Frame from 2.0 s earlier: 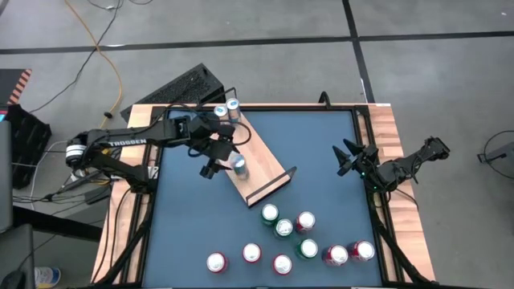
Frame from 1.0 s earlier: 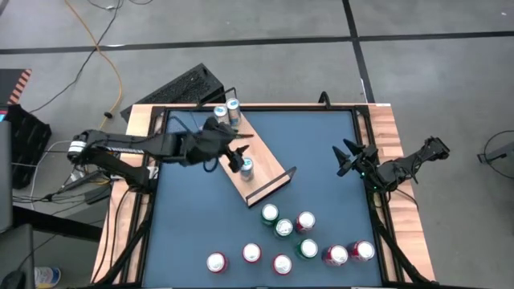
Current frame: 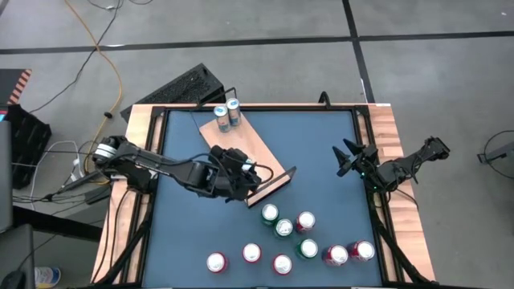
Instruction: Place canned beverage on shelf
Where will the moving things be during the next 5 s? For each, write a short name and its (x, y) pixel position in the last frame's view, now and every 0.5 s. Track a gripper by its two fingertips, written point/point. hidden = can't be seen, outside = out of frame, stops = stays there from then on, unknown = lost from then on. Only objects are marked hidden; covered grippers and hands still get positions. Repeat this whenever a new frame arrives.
robot's left gripper: (244, 151)/(258, 161) (251, 154)/(264, 166) (252, 155)/(264, 166) (256, 151)/(268, 162) (252, 153)/(265, 162) (253, 154)/(266, 165) (243, 151)/(258, 164) (244, 155)/(259, 168) (241, 156)/(257, 168) (241, 161)/(255, 172) (240, 162)/(249, 168)

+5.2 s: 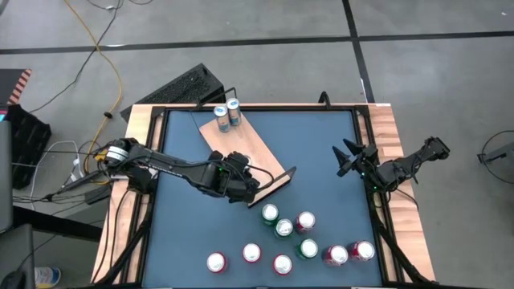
slim teal can: (240, 169) (241, 167) (241, 164) (248, 168) (263, 181) (279, 200) (288, 202) stops
robot's left gripper: (238, 161)/(246, 168) (236, 159)/(243, 167) (235, 149)/(240, 155) (234, 151)/(236, 155) (237, 153)/(242, 162) (240, 152)/(247, 164) (240, 156)/(247, 166) (257, 163)/(260, 175) (293, 165)/(292, 183) (305, 172)/(301, 190) (303, 177)/(301, 196)

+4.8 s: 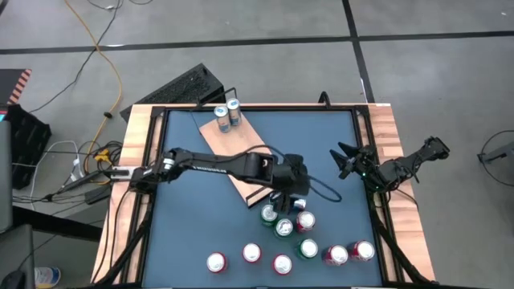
red soda can: (304, 222) (304, 222) (304, 222) (304, 222) (304, 222) hidden hidden hidden hidden hidden (300, 159)
robot's left gripper: (303, 180)/(299, 197) (288, 169)/(287, 189) (256, 146)/(259, 169) (239, 145)/(243, 167) (213, 138)/(215, 160) (206, 138)/(207, 160) (206, 136)/(207, 158) (205, 136)/(206, 159) (205, 135)/(206, 157) (204, 135)/(205, 157) (200, 135)/(202, 157)
robot's right gripper: (332, 149)/(339, 143) (330, 154)/(335, 146) (333, 154)/(336, 141) (314, 201)/(313, 184) (298, 224)/(299, 202) (302, 237)/(306, 217) (299, 231)/(303, 211) (302, 230)/(305, 212) (305, 227)/(308, 213) (313, 215)/(316, 199) (300, 156)/(309, 142)

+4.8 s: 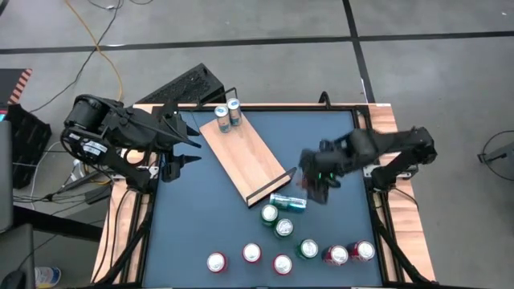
red soda can: (307, 180) (289, 128) (271, 127) (252, 125) (252, 129) (251, 132) stops
robot's right gripper: (308, 184)/(312, 168) (286, 126)/(298, 119) (255, 127)/(267, 123) (248, 121)/(260, 118) (245, 130)/(256, 126) (245, 130)/(257, 126) (244, 131)/(258, 126) (243, 133)/(256, 127) (244, 133)/(258, 128) (240, 133)/(253, 127) (244, 133)/(257, 126)

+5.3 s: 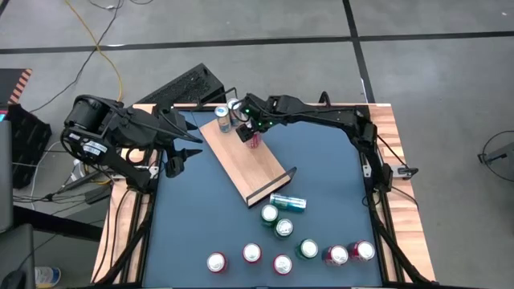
robot's left gripper: (199, 129)/(203, 150) (202, 127)/(206, 148) (244, 126)/(248, 146) (258, 116)/(265, 131) (257, 116)/(264, 130) (254, 118)/(262, 131) (253, 123)/(260, 136) (253, 120)/(261, 133) (252, 118)/(261, 132) (250, 120)/(259, 134) (250, 124)/(259, 136)
robot's right gripper: (243, 133)/(258, 125) (248, 123)/(262, 112) (298, 111)/(312, 97) (306, 117)/(321, 103) (302, 121)/(317, 106) stops

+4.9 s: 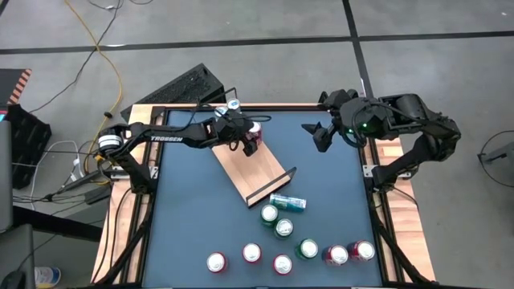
red soda can: (255, 134) (253, 135) (250, 139) (247, 140) (247, 144) (247, 144) (247, 143) (247, 143) hidden (246, 137) (245, 136)
robot's left gripper: (250, 123)/(259, 137) (246, 128)/(253, 140) (246, 131)/(250, 144) (246, 129)/(247, 142) (246, 133)/(249, 148) (245, 127)/(248, 143) (249, 122)/(255, 138) (247, 124)/(259, 139) (240, 131)/(250, 146) (234, 126)/(243, 141) (228, 119)/(237, 134)
robot's right gripper: (303, 125)/(317, 108) (303, 125)/(317, 108) (303, 126)/(317, 109) (297, 135)/(309, 117) stops

